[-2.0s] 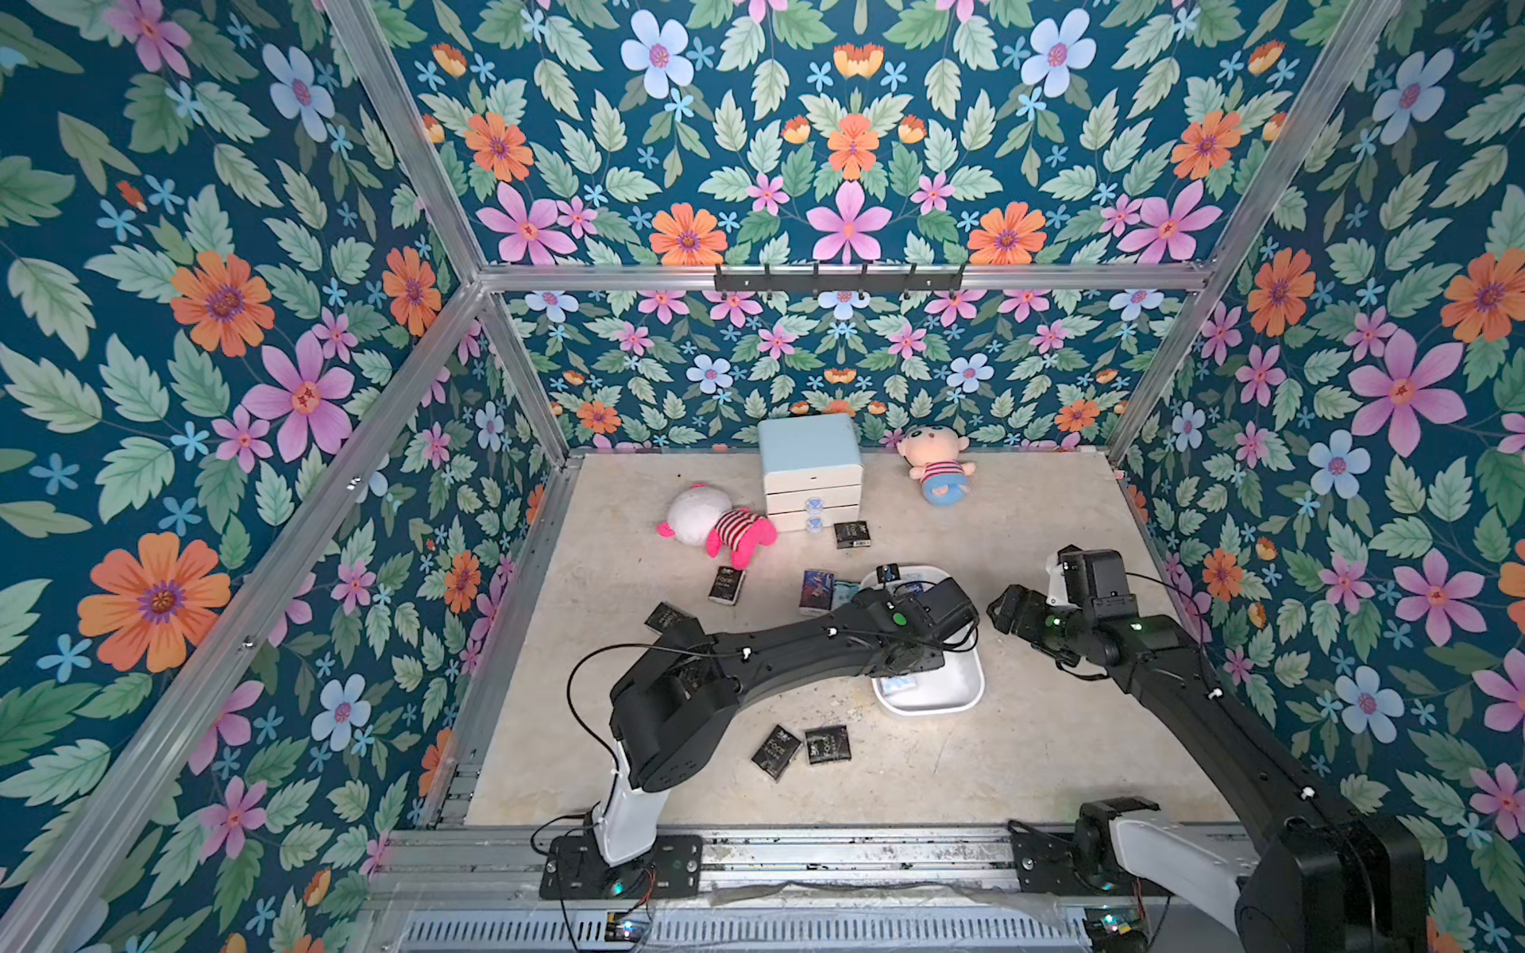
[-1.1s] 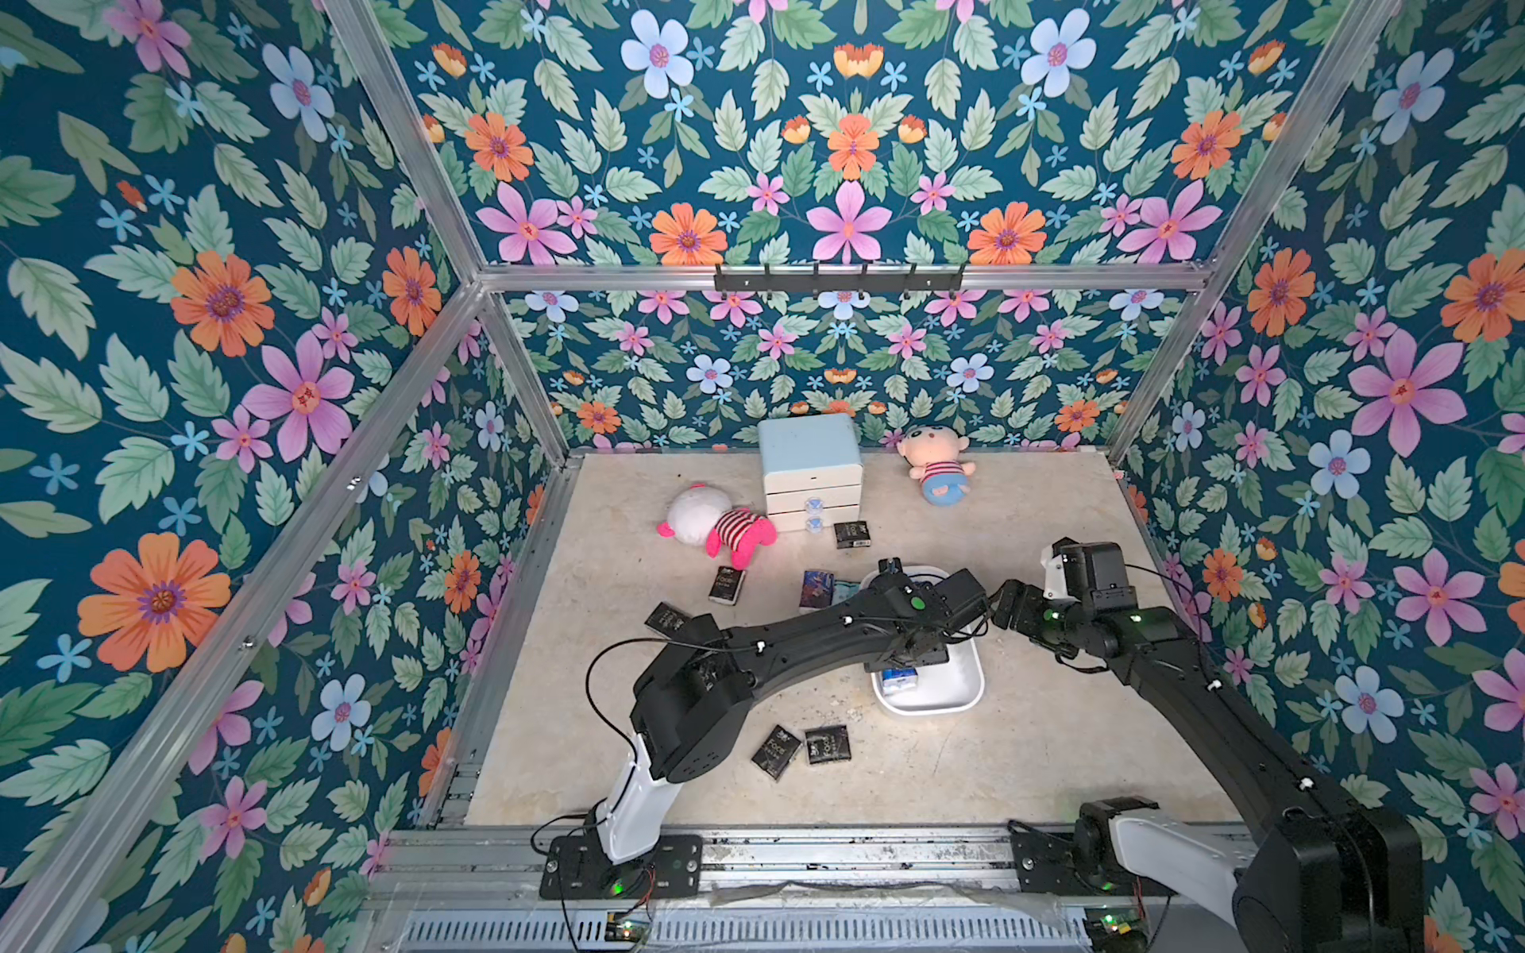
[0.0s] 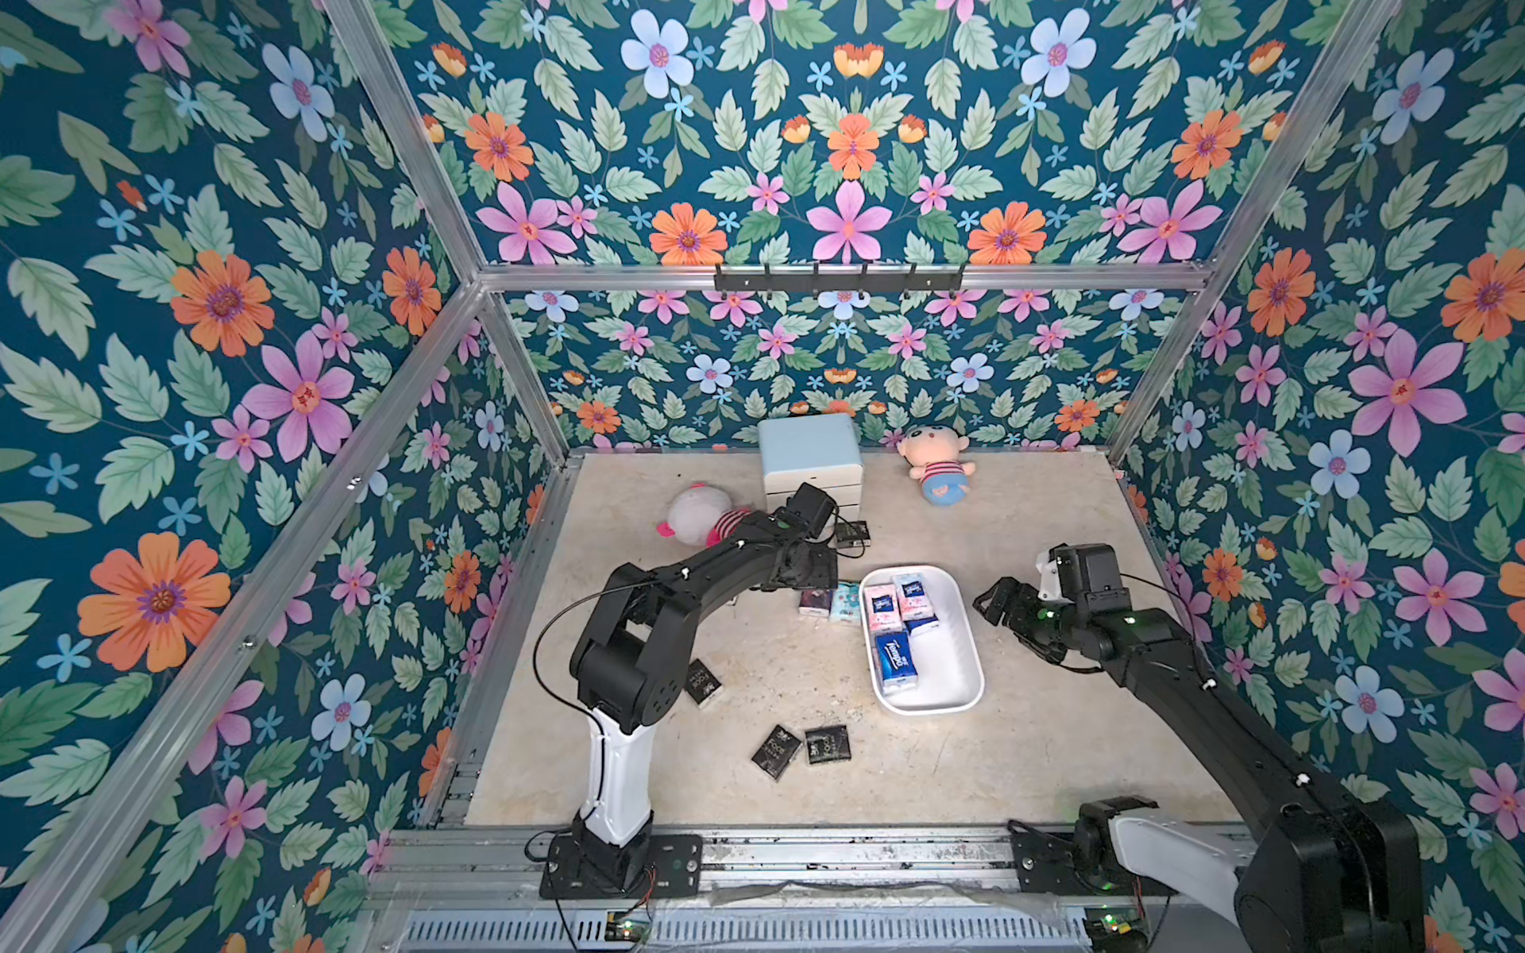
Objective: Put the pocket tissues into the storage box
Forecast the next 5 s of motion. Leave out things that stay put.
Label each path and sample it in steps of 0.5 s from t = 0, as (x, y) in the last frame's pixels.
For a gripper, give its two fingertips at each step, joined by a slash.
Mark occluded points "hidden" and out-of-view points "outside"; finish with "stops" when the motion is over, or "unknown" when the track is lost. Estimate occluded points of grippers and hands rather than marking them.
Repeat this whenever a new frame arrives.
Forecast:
purple patterned tissue pack: (815, 593) (813, 600) (808, 605) (786, 608) (774, 610) hidden hidden hidden hidden hidden hidden
left gripper: (791, 591)/(834, 593) (793, 596)/(832, 598) (789, 603)/(824, 603) (767, 609)/(804, 609) (757, 614)/(794, 613) (760, 613)/(796, 611) (778, 609)/(814, 607) (824, 613)/(860, 612) (870, 616)/(906, 616) (896, 634)/(932, 636) (906, 644)/(944, 649)
right gripper: (975, 603)/(989, 624) (979, 605)/(994, 627) (975, 605)/(989, 627) (973, 607)/(987, 628) (969, 608)/(983, 630) (964, 615)/(979, 634) (961, 622)/(975, 639) (963, 623)/(977, 641) (965, 624)/(979, 643) (994, 618)/(1004, 639) (1001, 625)/(1012, 646)

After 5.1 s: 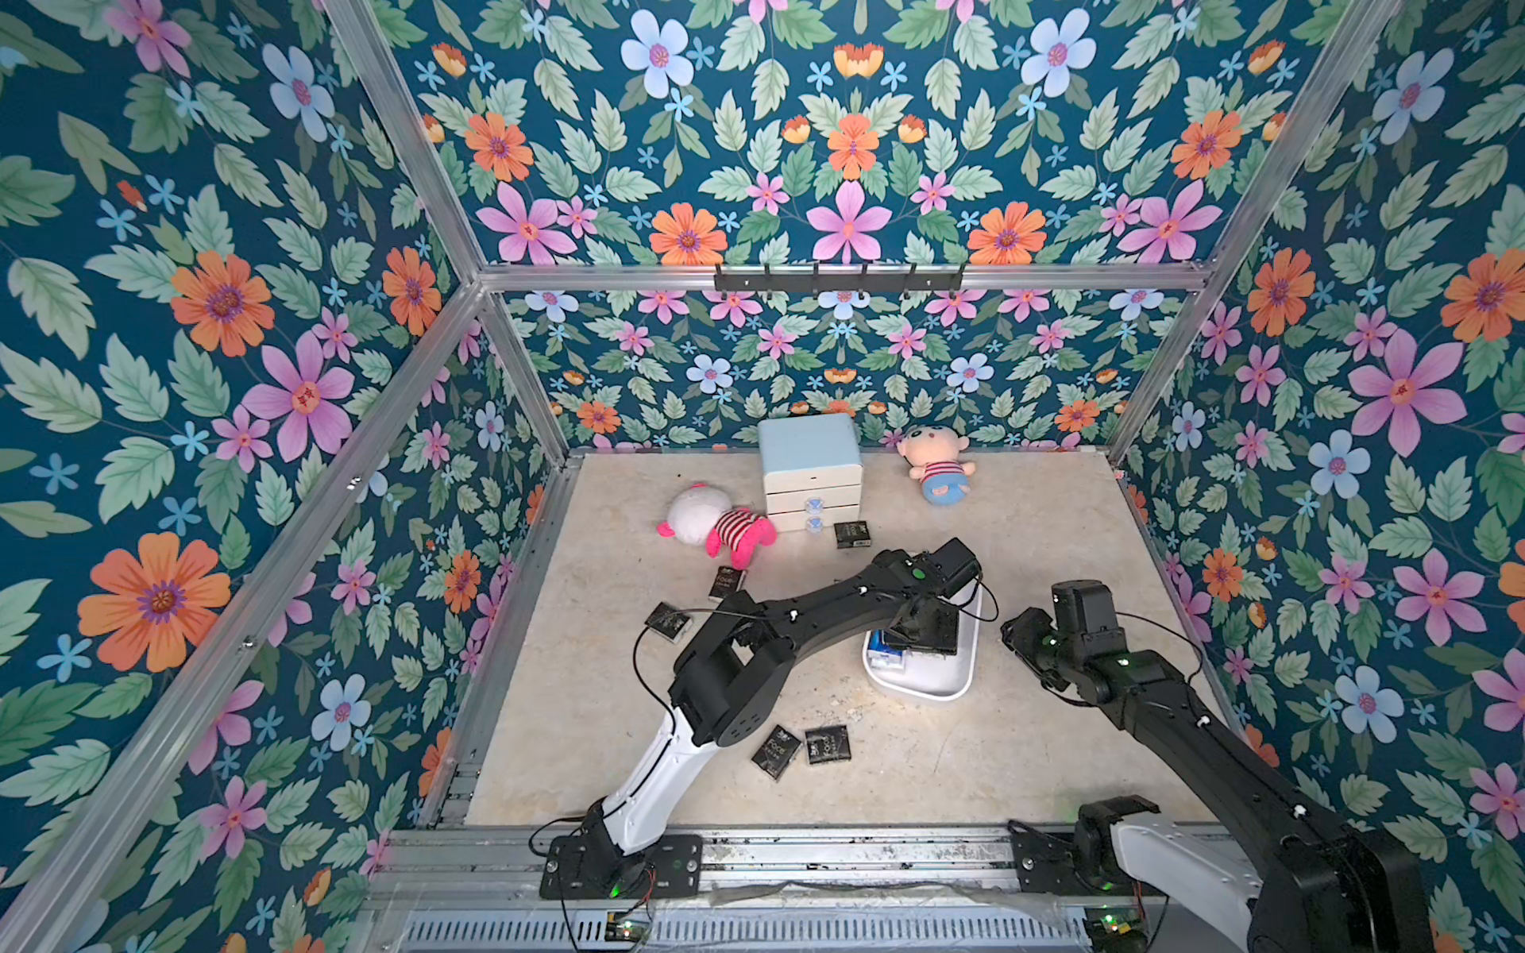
teal tissue pack: hidden hidden (846, 603) (846, 603) (845, 603) (842, 605) (841, 605) hidden (932, 650) stops
left gripper: (908, 646)/(946, 650) (898, 624)/(955, 631) (825, 592)/(882, 592) (804, 603)/(856, 605) (817, 604)/(861, 606) (821, 607)/(858, 607) (837, 611)/(873, 612) (868, 618)/(904, 620) (907, 646)/(943, 649) (904, 636)/(949, 639) (845, 615)/(889, 612)
right gripper: (1001, 627)/(1013, 648) (998, 624)/(1010, 646) (991, 627)/(1006, 648) (994, 629)/(1008, 650) (998, 631)/(1010, 652) (996, 635)/(1010, 657) (993, 635)/(1008, 657) (988, 634)/(1002, 655) (987, 638)/(1001, 659) (982, 617)/(996, 638) (947, 576)/(960, 596)

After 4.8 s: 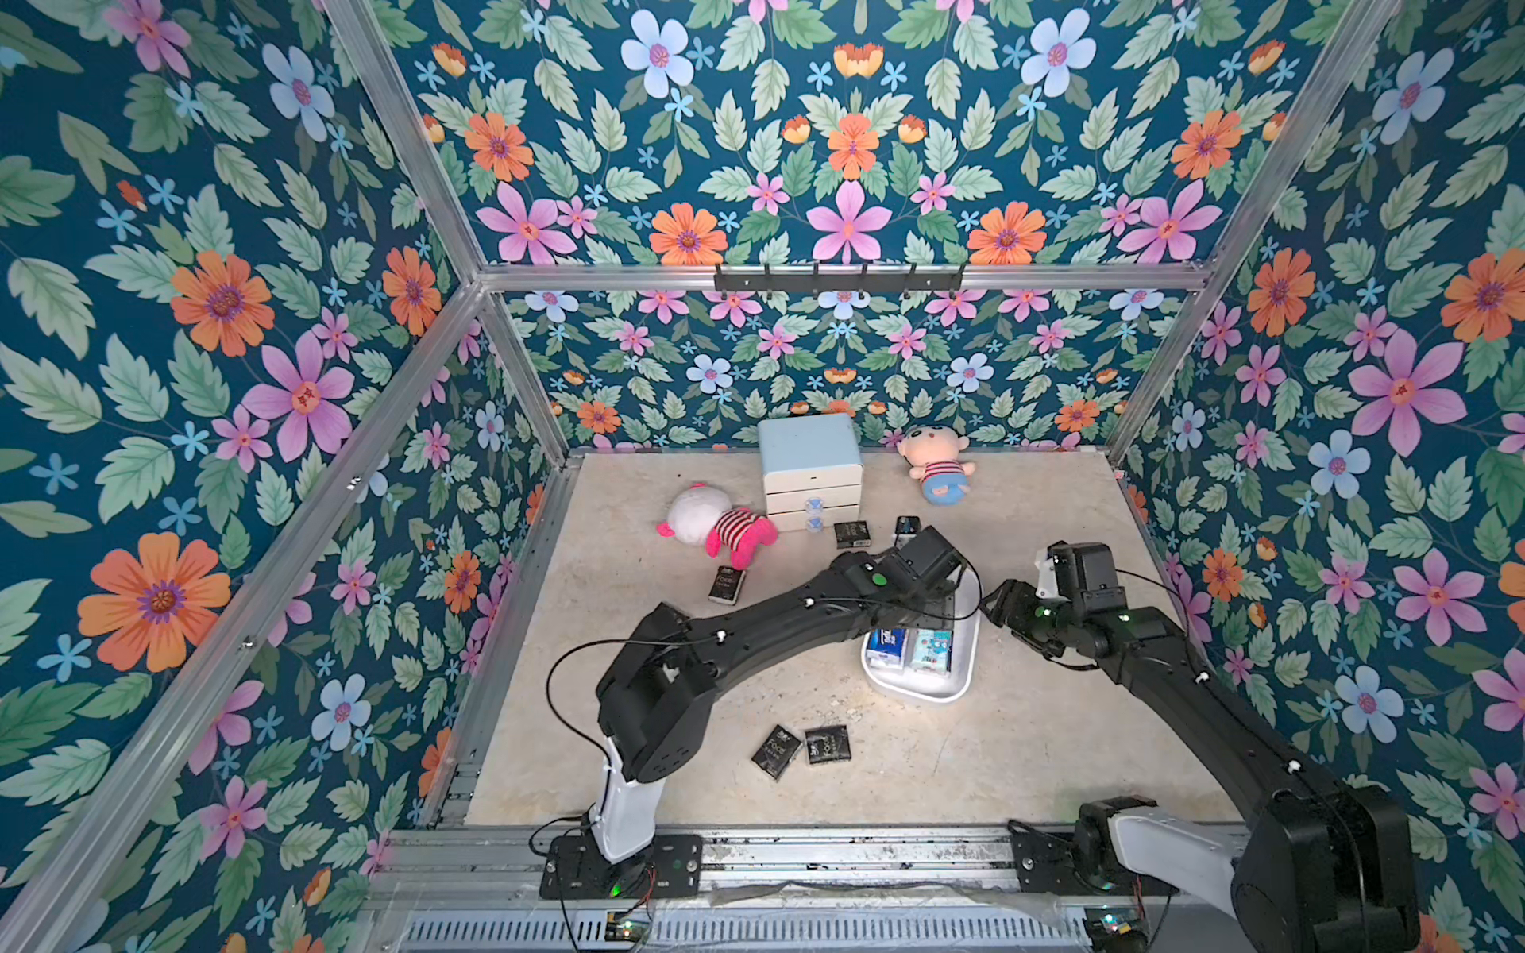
black tissue pack: (851, 534) (851, 534) (851, 534) (851, 534) (845, 535) (861, 550) (911, 562) (959, 592) (973, 607) stops
left gripper: (896, 624)/(948, 629) (787, 605)/(821, 593) (730, 611)/(757, 591) (716, 618)/(742, 593) (715, 619)/(741, 593) (717, 625)/(743, 596) (730, 626)/(755, 601) (740, 624)/(764, 600) stops
right gripper: (979, 603)/(994, 624) (910, 545)/(922, 564) (869, 515)/(880, 539) (853, 515)/(867, 538) (852, 520)/(862, 542) (867, 539)/(874, 558) (913, 551)/(920, 571) (956, 583)/(967, 601) (966, 600)/(982, 612) (954, 596)/(971, 602) (957, 615)/(964, 634)

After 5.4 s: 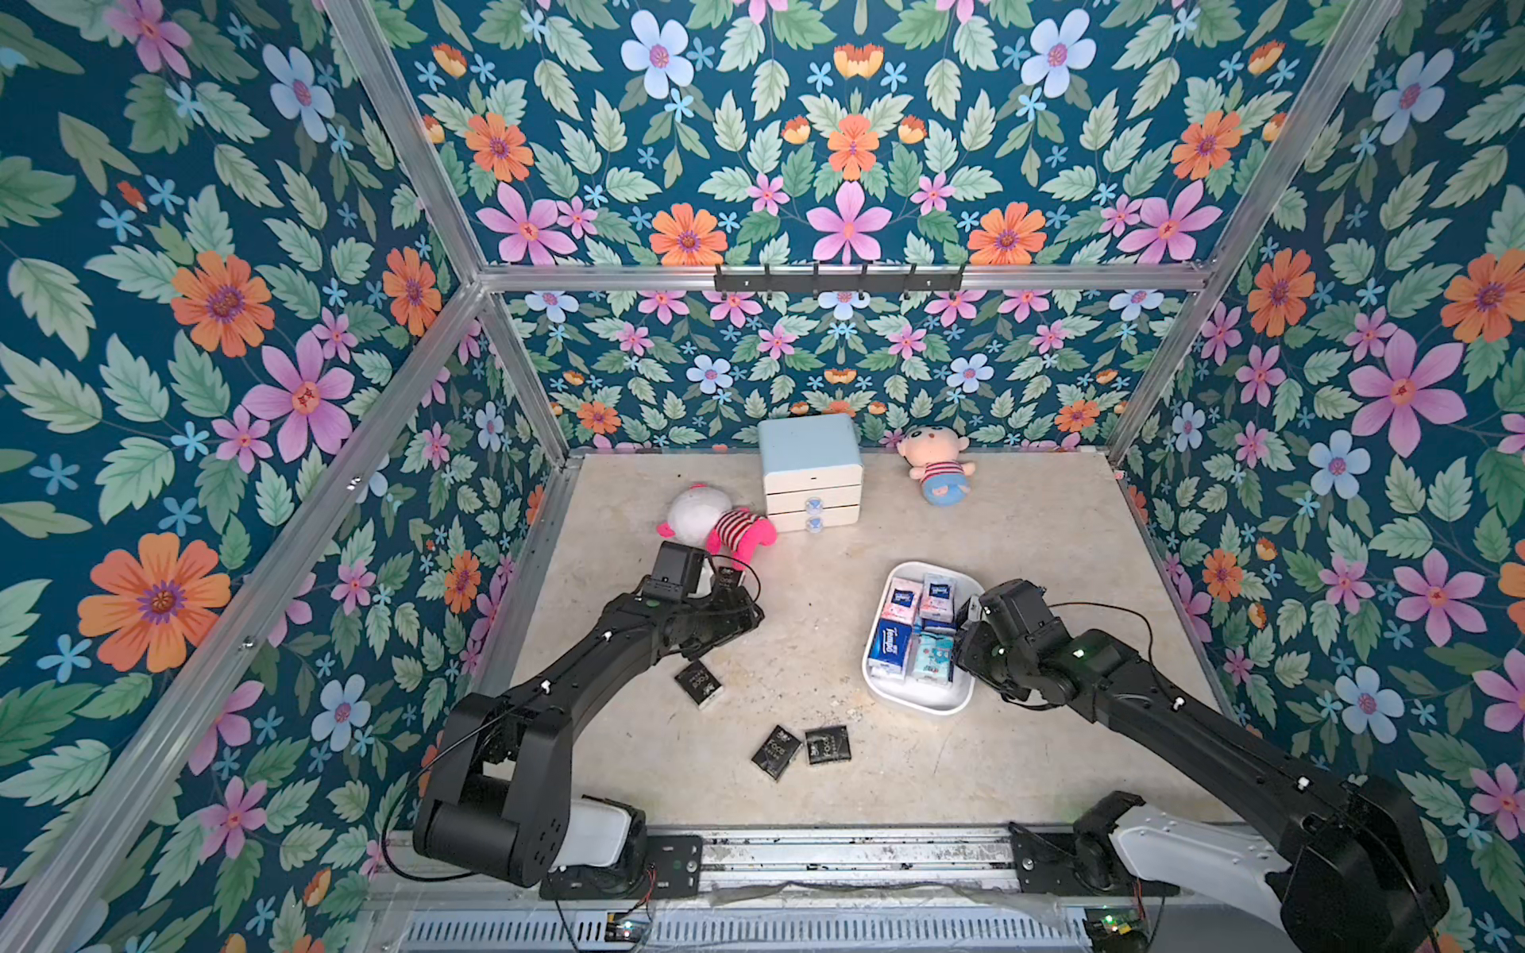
dark blue tissue pack: (889, 646) (901, 655) (915, 661) hidden (917, 662) (917, 662) (917, 662) (917, 662) hidden (917, 662) (917, 662)
black tissue pack: (827, 743) (827, 743) (827, 743) (827, 743) hidden hidden (865, 724) (876, 724) hidden hidden (987, 648)
left gripper: (741, 634)/(762, 612) (736, 639)/(758, 617) (724, 640)/(746, 619) (693, 656)/(715, 631) (669, 671)/(694, 641) (665, 674)/(691, 642) (666, 673)/(692, 641) (671, 670)/(698, 639) (675, 669)/(700, 639) (684, 665)/(708, 636) (720, 654)/(742, 629)
right gripper: (960, 631)/(958, 662) (965, 641)/(960, 674) (965, 635)/(962, 664) (862, 679)/(871, 710) (794, 761)/(810, 791) (803, 762)/(839, 766) (828, 739)/(871, 731) (852, 733)/(890, 726) (848, 725)/(886, 720) (889, 685)/(924, 689) (955, 644)/(969, 664)

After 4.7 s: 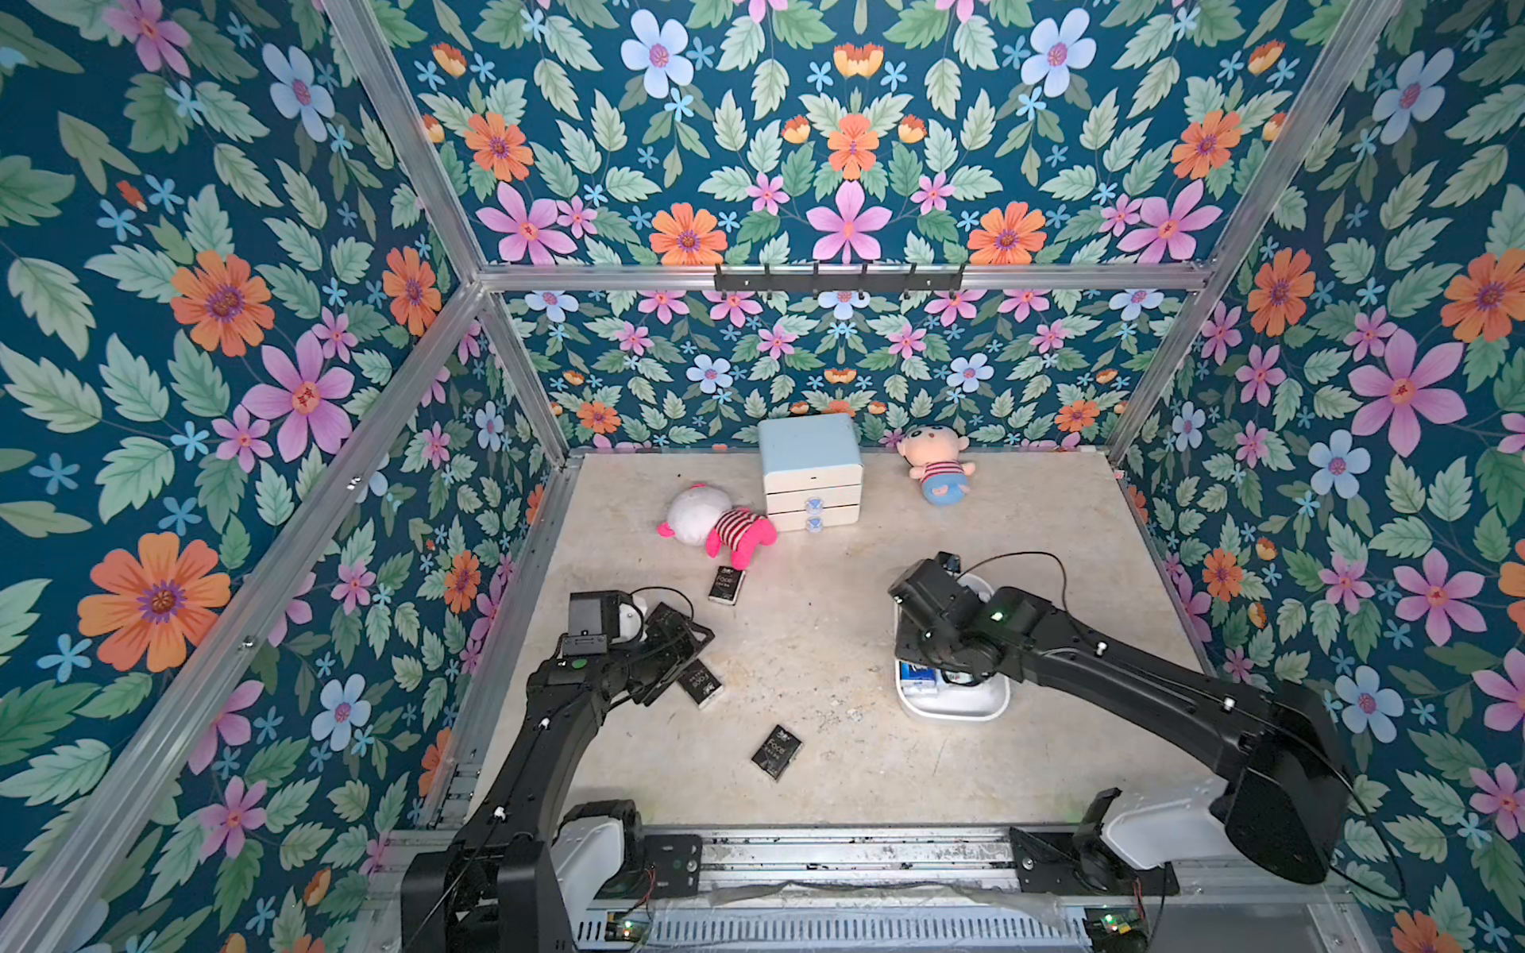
left gripper: (689, 662)/(712, 634) (741, 648)/(762, 627) (748, 646)/(770, 627) (746, 648)/(767, 629) (745, 649)/(766, 630) (742, 650)/(764, 630) (723, 658)/(744, 635) (687, 678)/(709, 651) (671, 671)/(697, 643) (677, 666)/(703, 639) (680, 660)/(707, 632)
right gripper: (917, 660)/(951, 669) (979, 634)/(982, 660) (970, 639)/(977, 662) (958, 624)/(979, 655) (957, 620)/(979, 653) (954, 615)/(978, 647) (888, 641)/(909, 673) (761, 722)/(777, 756) (748, 775)/(763, 800) (795, 756)/(814, 778) (757, 747)/(776, 772)

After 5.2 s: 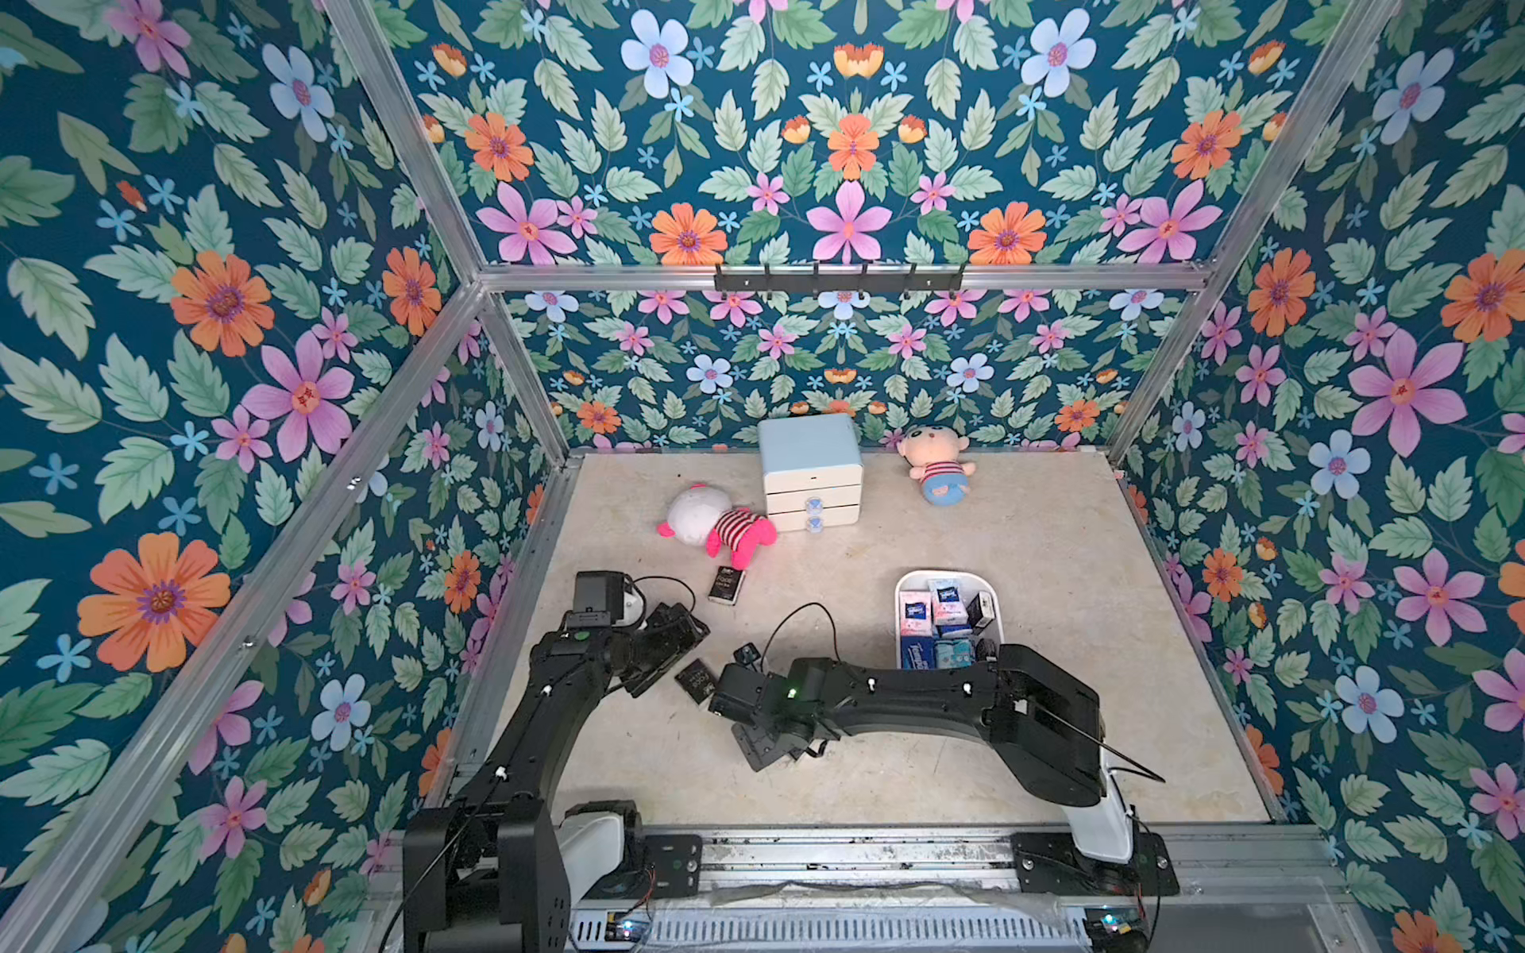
left gripper: (682, 658)/(708, 629) (686, 660)/(710, 634) (710, 668)/(734, 643) (729, 673)/(753, 649) (727, 668)/(751, 644) (722, 666)/(745, 641) (715, 665)/(739, 639) (648, 674)/(677, 641) (615, 677)/(646, 639) (610, 677)/(641, 636) (627, 674)/(658, 639)
right gripper: (741, 743)/(760, 770) (760, 746)/(777, 770) (834, 726)/(860, 743) (909, 706)/(942, 717) (915, 697)/(950, 709) (877, 680)/(899, 698) (832, 660)/(836, 686) (701, 667)/(717, 698) (658, 679)/(677, 710) (674, 686)/(693, 715) (717, 662)/(734, 691)

